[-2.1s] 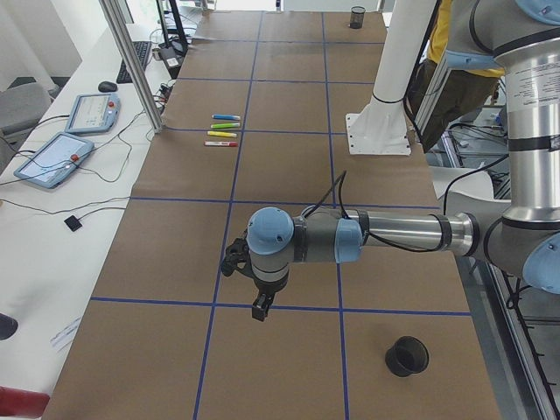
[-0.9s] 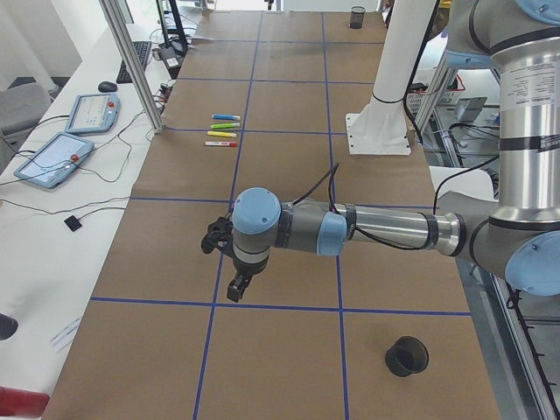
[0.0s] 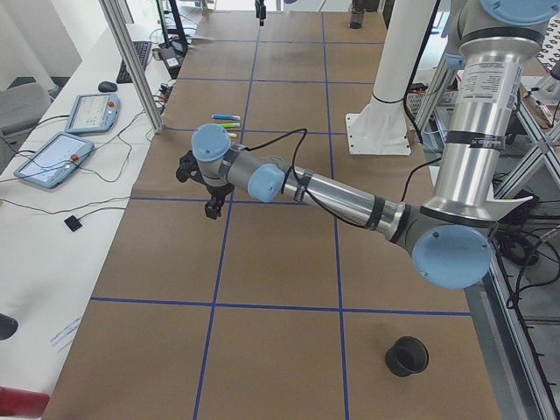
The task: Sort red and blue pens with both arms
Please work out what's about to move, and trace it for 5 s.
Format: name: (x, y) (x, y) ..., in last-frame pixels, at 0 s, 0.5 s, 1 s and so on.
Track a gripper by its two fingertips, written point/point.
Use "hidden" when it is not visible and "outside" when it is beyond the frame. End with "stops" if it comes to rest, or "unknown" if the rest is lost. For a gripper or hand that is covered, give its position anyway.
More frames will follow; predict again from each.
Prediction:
red and white marker: (220, 144) (220, 144) (220, 144) (220, 144) (220, 144) (220, 144) (220, 142) (219, 140) (220, 138) (226, 136) (232, 135)
right gripper: (211, 219)/(213, 215) (215, 191)/(218, 189) (218, 165)/(222, 164) (219, 152)/(222, 150) (223, 148)/(226, 146) (229, 148)/(231, 145) (230, 146)/(232, 143) (230, 144)/(231, 141) (232, 142)/(233, 139) (241, 141)/(241, 138) (250, 140)/(250, 138)

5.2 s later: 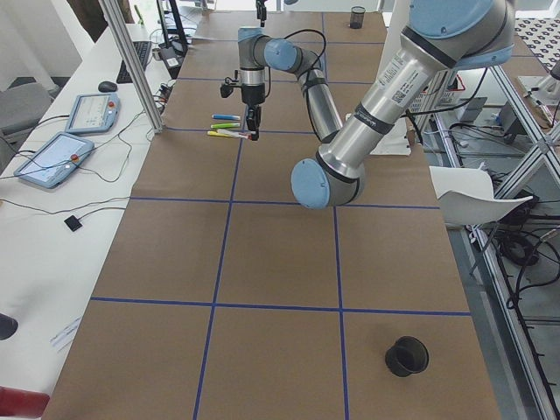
red and white marker: (235, 134) (234, 162) (233, 190) (274, 245) (322, 304) (366, 354) (390, 357) (414, 360) (433, 362) hidden hidden
right gripper: (254, 140)/(254, 137) (254, 169)/(255, 166) (255, 198)/(256, 194) (294, 249)/(294, 245) (340, 305)/(339, 300) (382, 353)/(380, 348) (406, 359)/(405, 354) (430, 366)/(430, 361) (448, 369)/(449, 364) (442, 360)/(443, 355) (436, 353)/(438, 347)

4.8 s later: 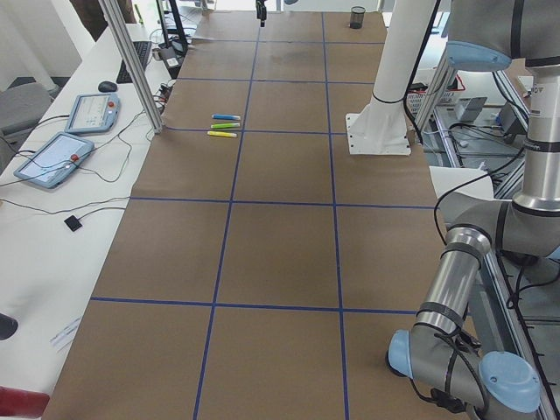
right gripper: (437, 354)/(439, 348) (434, 351)/(436, 345) (430, 349)/(432, 342) (415, 343)/(418, 335) (377, 329)/(382, 322) (340, 314)/(346, 309) (307, 303)/(312, 299) (277, 294)/(279, 289) (267, 289)/(268, 284) (264, 285)/(265, 280) (262, 281)/(263, 276)
left gripper: (263, 27)/(263, 25) (263, 27)/(263, 25) (263, 27)/(263, 25) (263, 27)/(263, 25) (263, 28)/(263, 26) (263, 28)/(263, 26) (260, 31)/(260, 29) (256, 36)/(256, 35) (250, 56)/(250, 54) (242, 81)/(242, 79) (234, 105)/(234, 102)

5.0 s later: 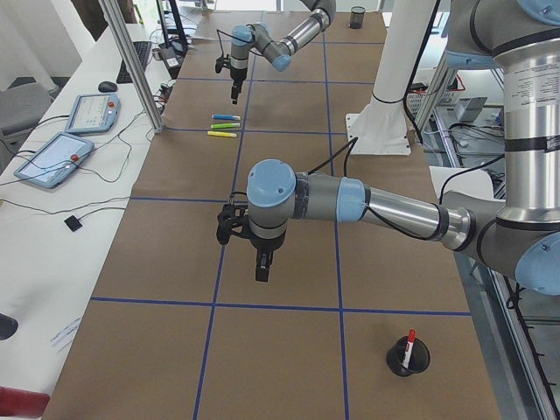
blue marker: (226, 117) (226, 117) (226, 117) (226, 117) (226, 117) (226, 117) (225, 115) (222, 110) (220, 101) (224, 79) (233, 51)
right gripper: (262, 281)/(263, 276) (262, 282)/(263, 277) (262, 283)/(263, 277) (262, 283)/(263, 277) (262, 283)/(263, 277) (262, 283)/(263, 277) (263, 283)/(263, 278) (263, 283)/(263, 278) (262, 285)/(263, 280) (261, 293)/(262, 288) (265, 302)/(266, 297)
left gripper: (235, 104)/(235, 102) (233, 113)/(233, 109) (232, 119)/(232, 115) (232, 121)/(232, 116) (233, 121)/(233, 117) (235, 121)/(235, 117) (234, 119)/(234, 116) (232, 114)/(232, 111) (231, 105)/(231, 102) (235, 82)/(235, 79) (244, 53)/(244, 50)

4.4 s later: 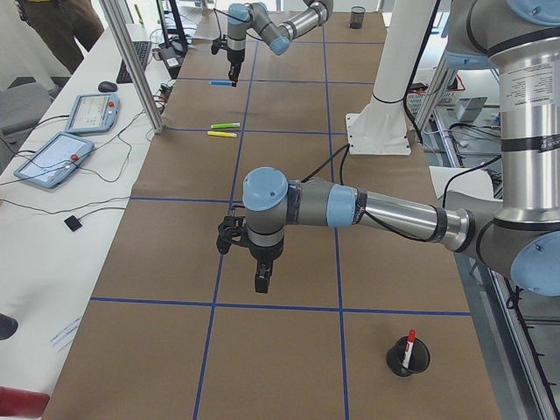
blue marker: (223, 83) (232, 55) (239, 31) hidden hidden hidden hidden hidden (360, 2) (362, 3) (364, 5)
right gripper: (261, 292)/(262, 287) (265, 301)/(266, 296) (269, 309)/(269, 304) (268, 308)/(269, 303) (267, 308)/(268, 303) (266, 307)/(267, 302) (265, 306)/(267, 301) (265, 305)/(267, 300) (265, 303)/(267, 298) (264, 300)/(266, 295) (263, 297)/(265, 292)
left gripper: (234, 86)/(234, 83) (242, 57)/(242, 54) (250, 31)/(250, 29) outside outside outside outside outside outside outside (371, 2)/(370, 0)

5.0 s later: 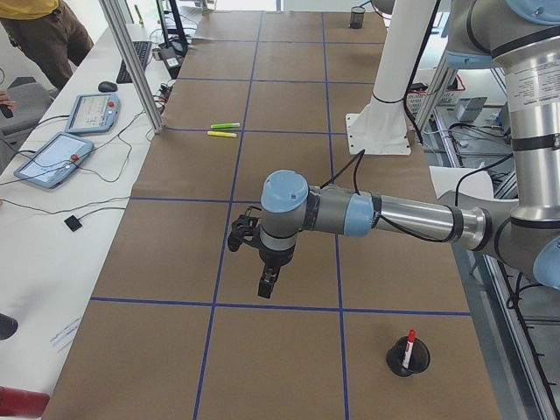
blue marker: (364, 4) (363, 8) (361, 11) (359, 13) stops
left gripper: (371, 2)/(370, 0) (371, 4)/(370, 2) (370, 6)/(369, 3) outside outside outside outside outside outside (289, 10)/(289, 9) (291, 10)/(291, 9)

